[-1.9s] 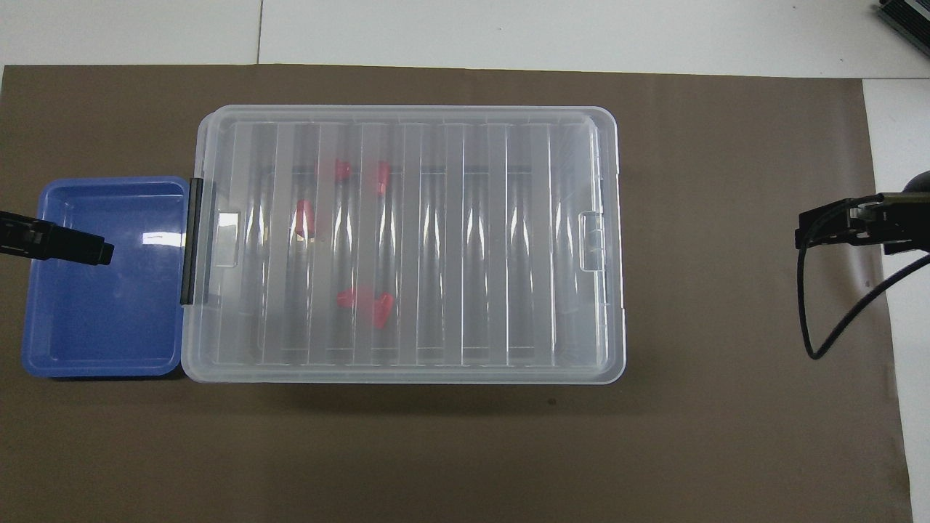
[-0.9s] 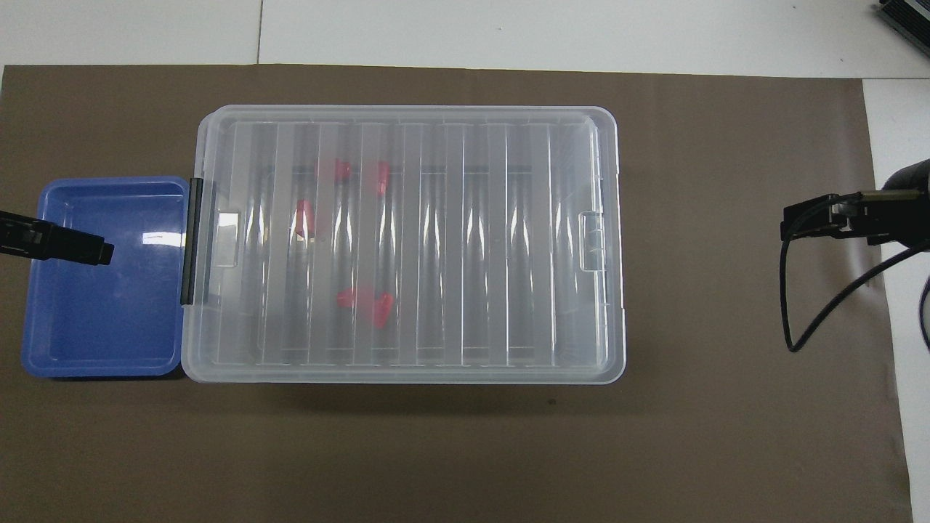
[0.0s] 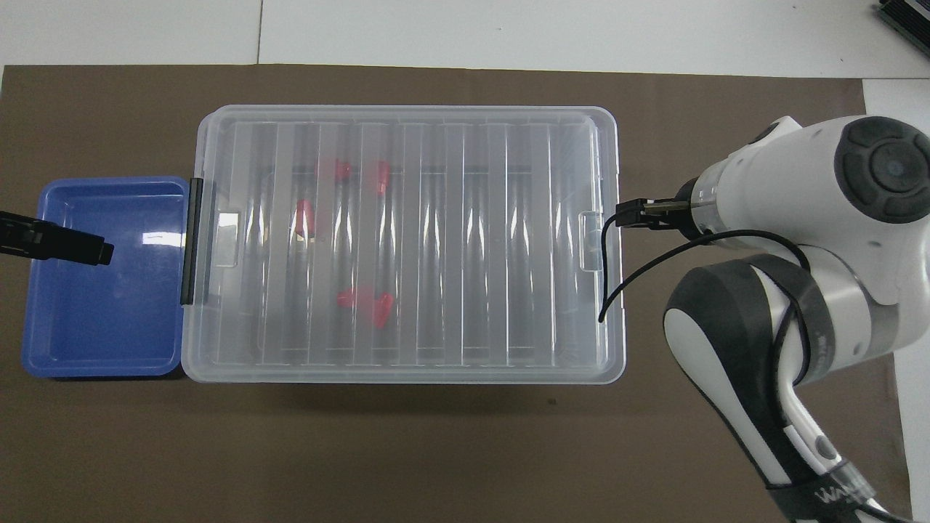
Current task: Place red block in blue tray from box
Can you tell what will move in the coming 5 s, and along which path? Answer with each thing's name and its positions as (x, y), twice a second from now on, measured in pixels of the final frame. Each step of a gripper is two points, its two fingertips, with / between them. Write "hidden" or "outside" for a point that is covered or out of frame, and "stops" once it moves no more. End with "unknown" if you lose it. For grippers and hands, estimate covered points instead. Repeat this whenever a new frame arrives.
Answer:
clear plastic box lid: (405, 243) (405, 243) (407, 243) (437, 242) (476, 241) (522, 241) (559, 240) (578, 240) stops
robot's right gripper: (695, 221)/(631, 220) (665, 218)/(605, 218) (666, 220)/(606, 220) (687, 217)/(627, 219) (737, 209)/(677, 213) (774, 211)/(714, 215) (819, 211)/(760, 218) (830, 216)/(771, 224) (826, 215)/(767, 224) (826, 213)/(763, 225) (843, 223)/(768, 224)

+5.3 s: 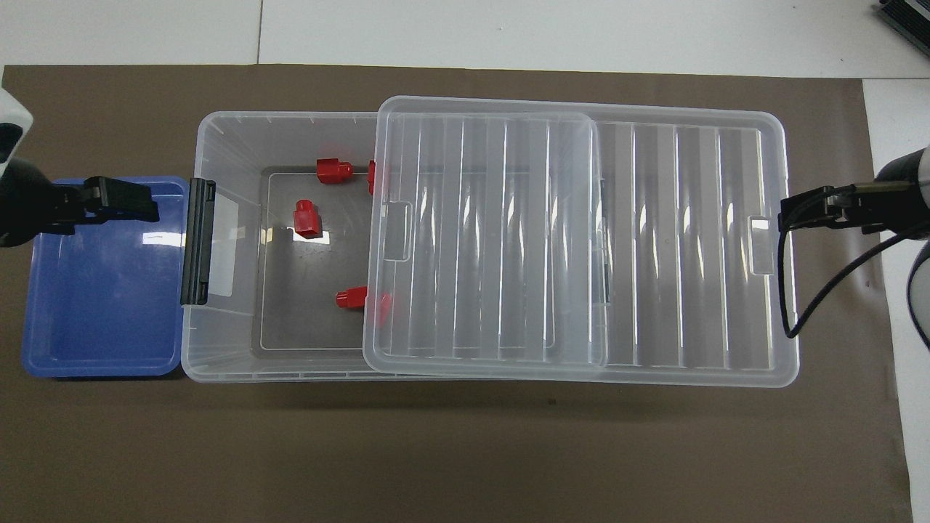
red block: (307, 219) (307, 219) (307, 219) (307, 219) (307, 219) (307, 219) (306, 219) (299, 220) (280, 224) (223, 224) (101, 221)
robot's left gripper: (151, 209)/(71, 222) (258, 220)/(191, 234) (326, 221)/(271, 233) (333, 214)/(282, 225) (316, 210)/(266, 218) (320, 210)/(272, 217) (321, 211)/(278, 217) (310, 214)/(292, 216) (285, 219)/(265, 222) (245, 218)/(221, 223) (115, 213)/(88, 215)
robot's right gripper: (865, 224)/(786, 222) (879, 223)/(797, 222) (876, 226)/(794, 226) (876, 228)/(794, 228) (876, 230)/(795, 229) (880, 234)/(797, 233) (879, 234)/(796, 233) (880, 241)/(797, 240) (880, 243)/(797, 242) (878, 247)/(796, 245) (877, 252)/(795, 251)

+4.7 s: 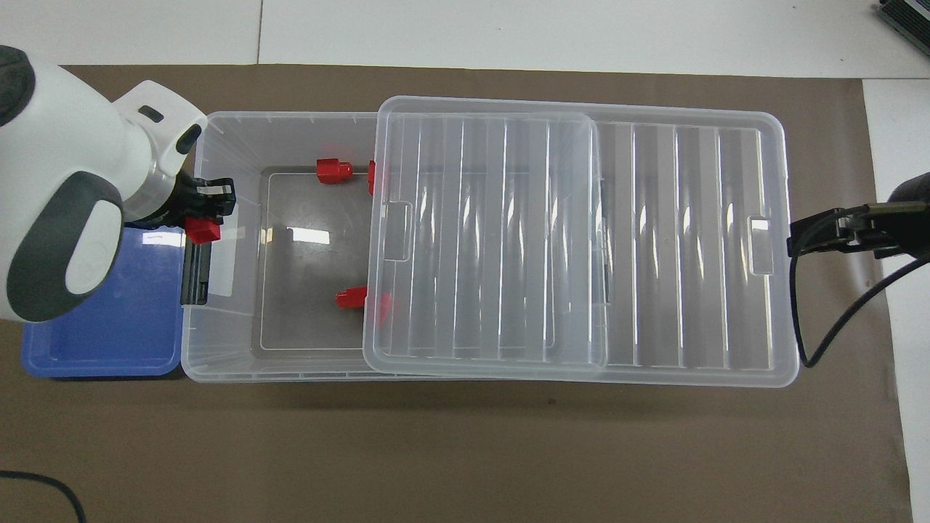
red block: (202, 222) (58, 221) (58, 233) (66, 247) (95, 258) (116, 265) (128, 269) stops
robot's left gripper: (214, 215)/(189, 220) (74, 216)/(47, 216) (66, 216)/(41, 216) (76, 246)/(53, 247) (103, 253)/(81, 253) (124, 262)/(104, 263) (136, 265)/(117, 267) (151, 267)/(110, 271) (141, 261)/(86, 266) (91, 243)/(25, 249) (90, 241)/(16, 243)

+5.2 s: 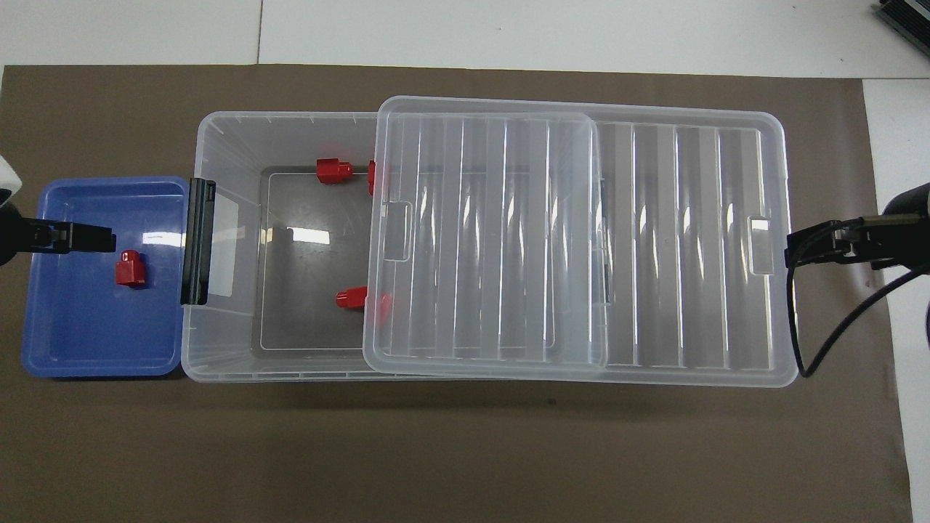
robot's left gripper: (107, 241)/(32, 239) (122, 265)/(40, 257) (83, 272)/outside (137, 277)/(52, 262) (127, 277)/(43, 264) (124, 276)/(40, 264) (125, 274)/(40, 262) (125, 270)/(41, 257) (113, 267)/(28, 256) (116, 267)/(31, 255) (127, 268)/(42, 255)
robot's right gripper: (874, 259)/(793, 258) (874, 260)/(793, 258) (874, 260)/(793, 258) (874, 260)/(793, 258) (874, 257)/(793, 255) (874, 257)/(794, 255) (877, 256)/(796, 255) (878, 257)/(797, 255) (878, 257)/(797, 255) (888, 251)/(814, 247) (867, 215)/(859, 214)

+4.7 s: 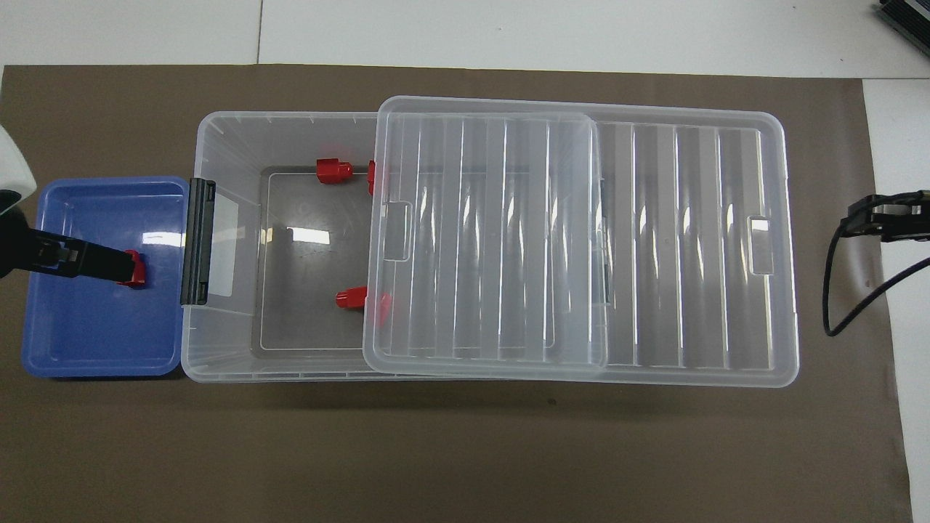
clear plastic box lid: (581, 240) (581, 240) (581, 240) (576, 241) (558, 243) (531, 243) (484, 243) (439, 243) (421, 243) (410, 244) (405, 244)
robot's left gripper: (123, 268)/(38, 255) (124, 268)/(40, 255) (116, 267)/(32, 255) (113, 264)/(29, 253) (124, 249)/(42, 238) (133, 240)/(53, 230) (131, 238)/(52, 228) (130, 209)/(51, 199) (135, 209)/(57, 199) (126, 206)/(46, 196) (124, 207)/(44, 197)
robot's right gripper: (888, 232)/(847, 227) (853, 201)/(852, 200) (809, 168)/(808, 168) (791, 160)/(790, 160) (765, 160)/(764, 160) (738, 161)/(737, 161) (695, 168)/(695, 168) (653, 179)/(652, 179) (627, 185)/(627, 185) stops

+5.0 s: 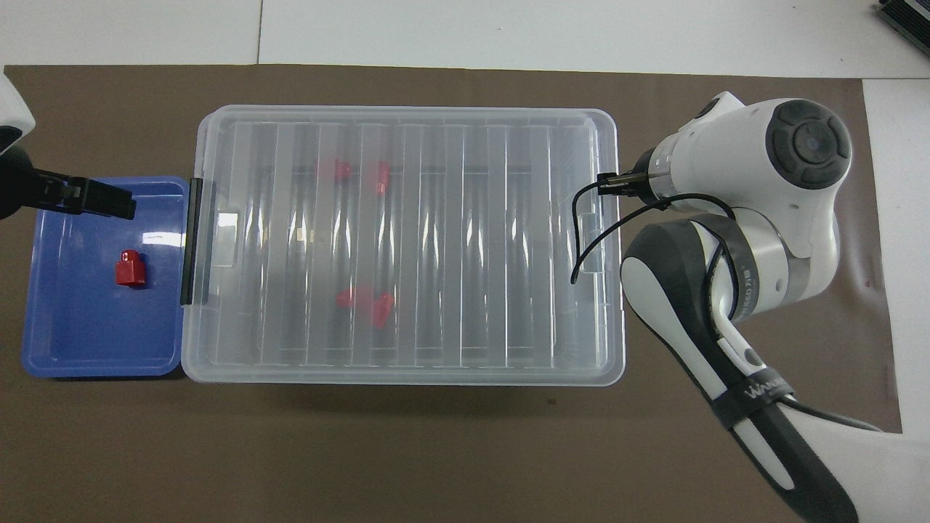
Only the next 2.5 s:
robot's right gripper: (621, 187)/(621, 188) (631, 189)/(631, 189) (729, 204)/(698, 202) (831, 229)/(758, 221) (893, 242)/(812, 229) (882, 244)/(800, 234)

